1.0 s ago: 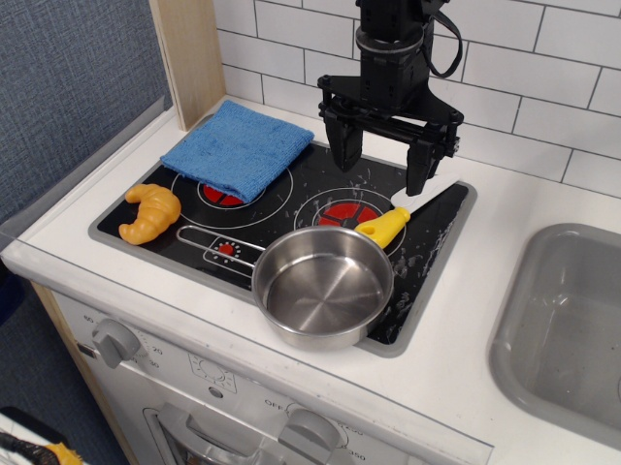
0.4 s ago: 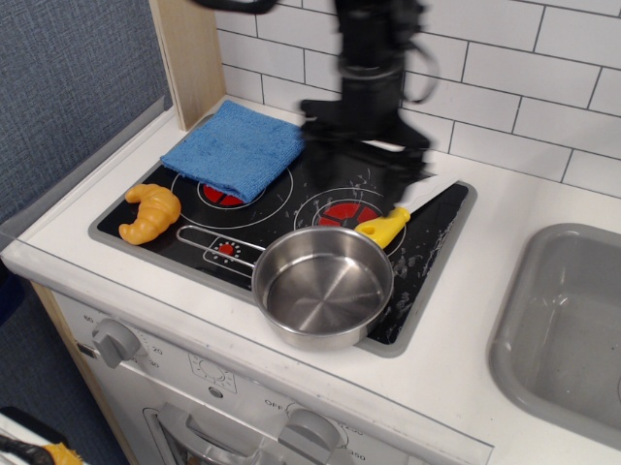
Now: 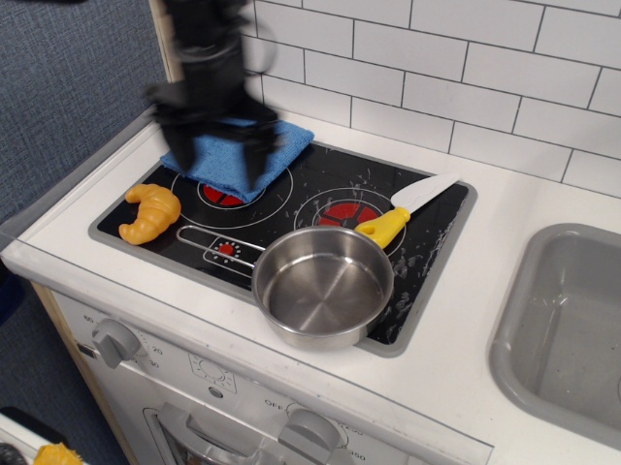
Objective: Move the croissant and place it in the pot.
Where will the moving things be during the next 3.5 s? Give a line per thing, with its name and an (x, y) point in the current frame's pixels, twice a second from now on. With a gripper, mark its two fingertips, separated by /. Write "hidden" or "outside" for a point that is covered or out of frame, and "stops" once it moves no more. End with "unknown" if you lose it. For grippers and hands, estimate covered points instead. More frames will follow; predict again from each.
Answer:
orange toy croissant: (151, 213) (151, 213) (151, 212) (151, 183) (233, 226) (316, 280) (317, 290) (318, 300)
black robot gripper: (186, 169)/(254, 188) (125, 217)/(193, 224) (125, 224)/(180, 228) (130, 189)/(183, 200) (212, 230)/(266, 250) (291, 278)/(348, 306) (283, 263)/(348, 290) (274, 248)/(347, 274)

